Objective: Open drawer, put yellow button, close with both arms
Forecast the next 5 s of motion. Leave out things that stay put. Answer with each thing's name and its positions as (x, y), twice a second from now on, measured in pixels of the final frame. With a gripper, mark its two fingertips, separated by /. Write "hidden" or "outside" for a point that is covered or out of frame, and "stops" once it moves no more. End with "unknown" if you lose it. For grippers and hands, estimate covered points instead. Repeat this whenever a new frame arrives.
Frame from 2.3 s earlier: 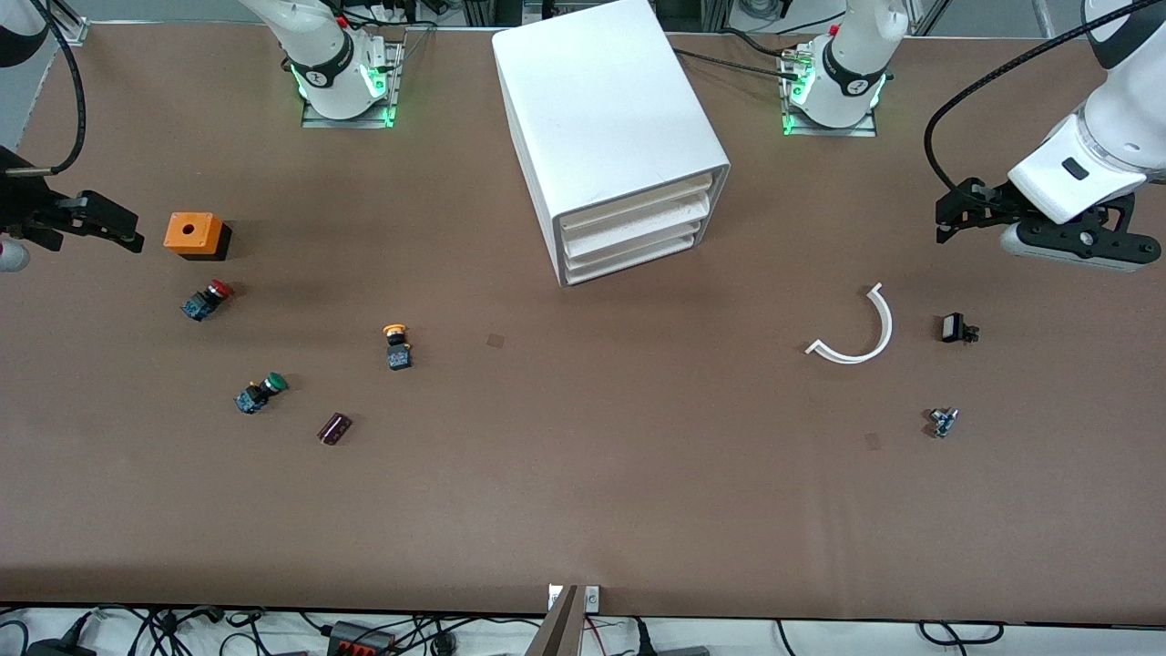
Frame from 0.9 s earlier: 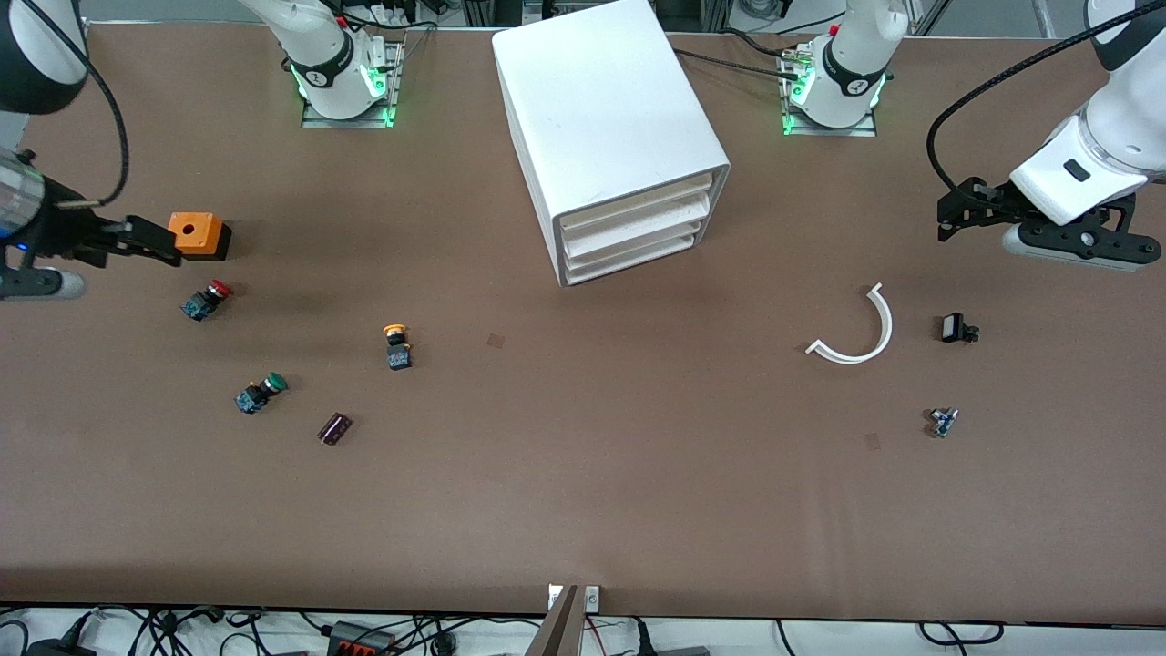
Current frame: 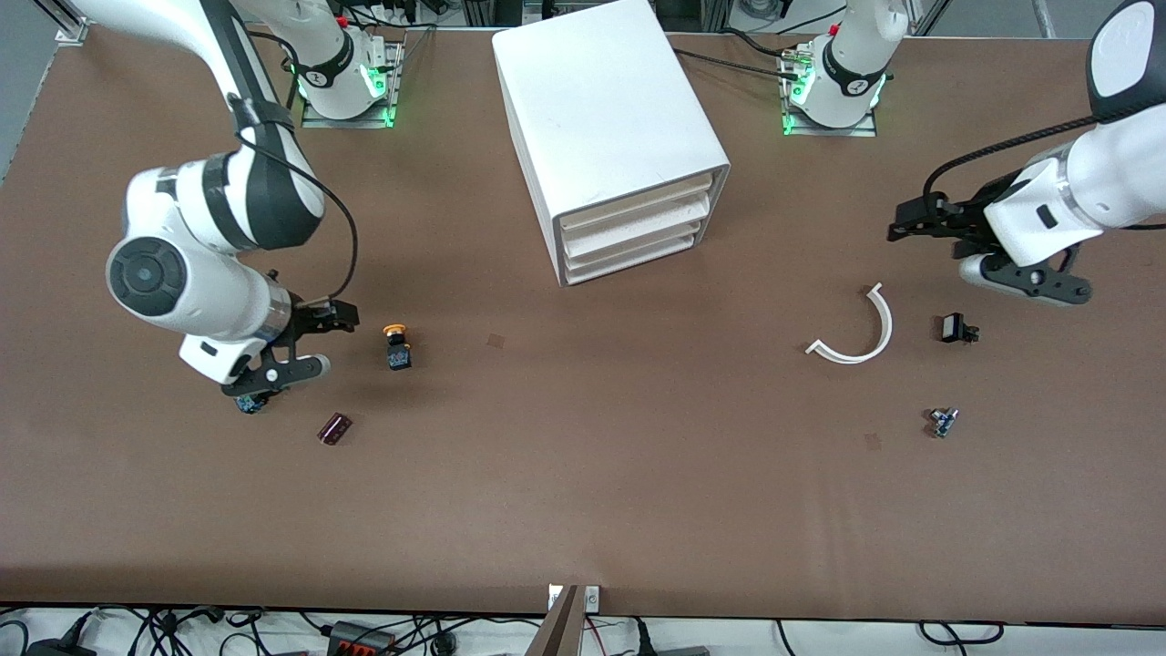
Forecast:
yellow push button: (397, 346) (397, 346) (397, 346) (397, 346) (397, 346) (397, 346) (397, 346) (397, 352) hidden hidden (541, 304)
white drawer: (623, 168) (623, 168) (623, 168) (623, 168) (623, 168) (623, 168) (625, 174) (646, 217) (650, 228) (653, 237) (654, 239)
robot's left gripper: (892, 235)/(953, 252) (826, 226)/(866, 247) (775, 233)/(789, 263) (742, 227)/(744, 256) (693, 205)/(690, 233) (677, 189)/(674, 211) (666, 186)/(665, 190) (692, 237)/(691, 241) (704, 268)/(703, 283) (770, 262)/(780, 283) (840, 259)/(876, 272)
robot's right gripper: (289, 339)/(345, 326) (316, 355)/(369, 341) (349, 369)/(399, 356) (362, 368)/(409, 356) (368, 356)/(414, 343) (373, 352)/(412, 342) (375, 352)/(411, 342) (383, 354)/(404, 349) (371, 388)/(395, 380) (397, 380)/(424, 368) (503, 320)/(529, 307)

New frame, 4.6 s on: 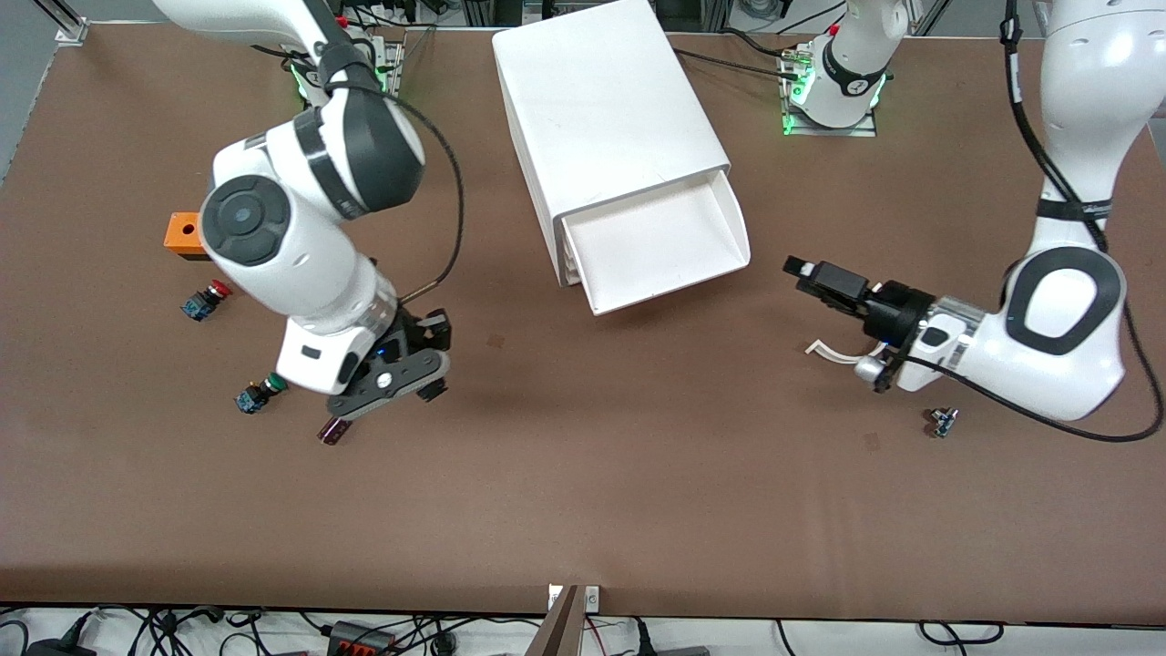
yellow push button: hidden (541, 304) (606, 258) (633, 255) (645, 250) stops
robot's left gripper: (788, 262)/(800, 279) (859, 258)/(904, 270) (941, 292)/(1010, 297) (966, 331)/(1039, 332) (962, 336)/(1033, 337) (963, 336)/(1034, 336) (963, 336)/(1034, 336) (942, 333)/(1013, 336) (843, 347)/(902, 337) (740, 329)/(797, 325) (674, 323)/(728, 312)
robot's right gripper: (413, 374)/(439, 362) (517, 308)/(542, 295) (584, 262)/(609, 250) (615, 257)/(639, 246) (627, 250)/(651, 242) (635, 247)/(658, 240) (625, 255)/(673, 242) (563, 290)/(629, 282) (368, 373)/(436, 372) (236, 369)/(307, 367) (143, 364)/(216, 366)

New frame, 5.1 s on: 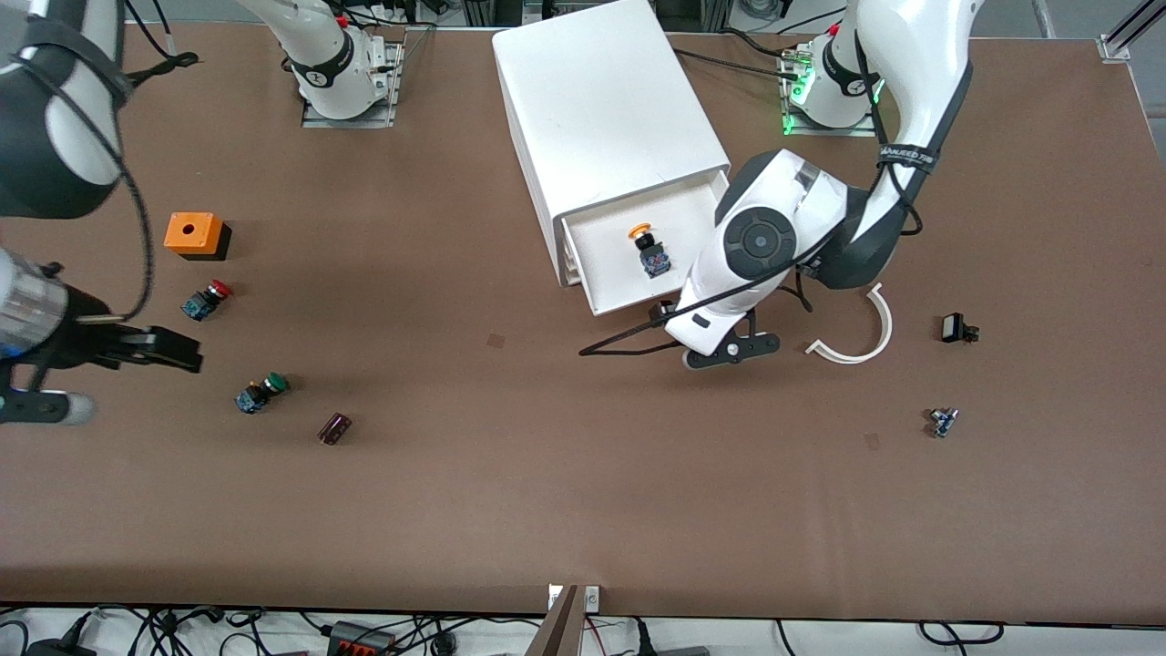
white drawer: (654, 239) (649, 230) (633, 193) (624, 171) stops
robot's left gripper: (666, 320)/(719, 309) (647, 299)/(700, 289) (630, 265)/(681, 254) (615, 238)/(666, 229) (612, 227)/(663, 216) (655, 255)/(708, 243) (759, 279)/(820, 277) (846, 290)/(914, 296) (944, 288)/(1013, 297) (979, 281)/(1055, 287) (978, 250)/(1049, 255)
robot's right gripper: (121, 360)/(194, 364) (28, 311)/(105, 316) (38, 277)/(117, 279) (71, 235)/(145, 236) (75, 236)/(148, 237) (72, 235)/(146, 236) (69, 235)/(143, 237) (72, 230)/(145, 232) (80, 230)/(152, 231) stops

